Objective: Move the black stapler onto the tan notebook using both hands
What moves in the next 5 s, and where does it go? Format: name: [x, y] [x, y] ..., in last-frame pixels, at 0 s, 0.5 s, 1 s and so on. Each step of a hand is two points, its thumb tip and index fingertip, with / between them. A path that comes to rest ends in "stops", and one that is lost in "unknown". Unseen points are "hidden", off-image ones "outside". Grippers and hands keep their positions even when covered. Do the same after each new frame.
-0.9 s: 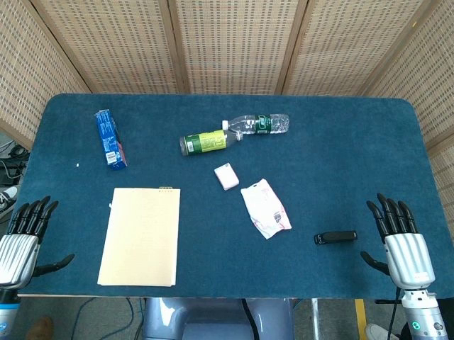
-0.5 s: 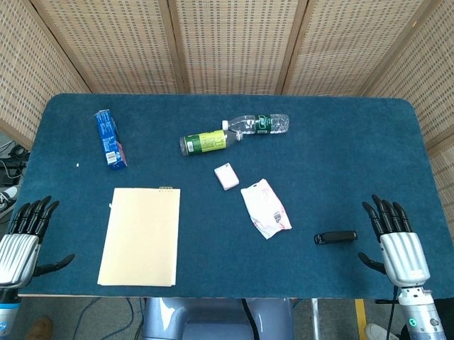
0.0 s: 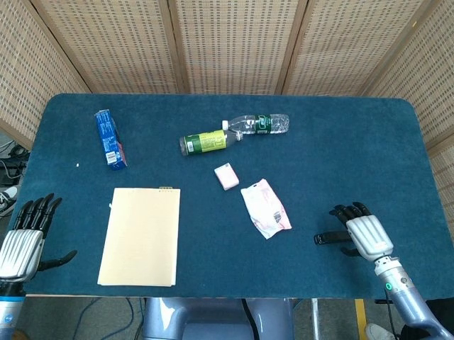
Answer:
black stapler: [336, 237] [336, 237] [336, 237] [334, 234] [292, 232] [236, 239] [211, 245] [206, 242] stops
left robot hand: [77, 251]/[61, 198] [77, 249]/[62, 198] [77, 249]/[62, 197] [78, 249]/[63, 197] [80, 246]/[67, 194] [77, 242]/[62, 191] [75, 239]/[59, 188] [75, 239]/[59, 188] [76, 239]/[61, 188] [95, 242]/[88, 190] [137, 251]/[157, 213]
right robot hand: [341, 249]/[330, 212] [334, 253]/[322, 224] [331, 247]/[321, 229] [329, 245]/[319, 227] [289, 242]/[275, 230] [231, 256]/[216, 248] [208, 260]/[193, 260] [204, 260]/[182, 259] [212, 247]/[190, 242] [293, 227]/[275, 199] [343, 238]/[333, 192]

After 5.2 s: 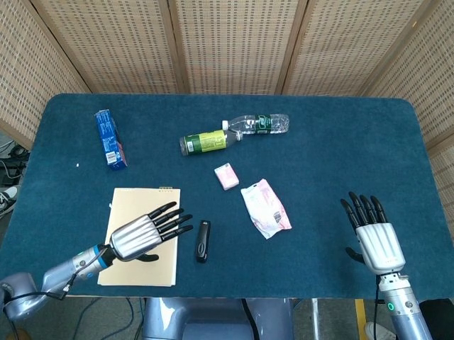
black stapler: [203, 241] [203, 241] [203, 241] [203, 241] [203, 241] [203, 241] [206, 243] [200, 235] [171, 226] [138, 225] [135, 236]
left robot hand: [158, 257]/[192, 227] [183, 234]/[204, 230] [204, 244]/[222, 244] [205, 250]/[224, 249] [202, 250]/[221, 249] [200, 250]/[220, 248] [201, 250]/[219, 250] [197, 245]/[213, 243] [168, 238]/[186, 231] [132, 235]/[153, 224] [127, 240]/[148, 223]
right robot hand: [346, 249]/[341, 200] [354, 240]/[352, 191] [360, 238]/[360, 188] [363, 236]/[366, 186] [365, 235]/[368, 186] [365, 235]/[368, 186] [365, 235]/[368, 185] [364, 236]/[366, 186] [360, 238]/[361, 188] [356, 240]/[356, 190] [354, 242]/[353, 191]

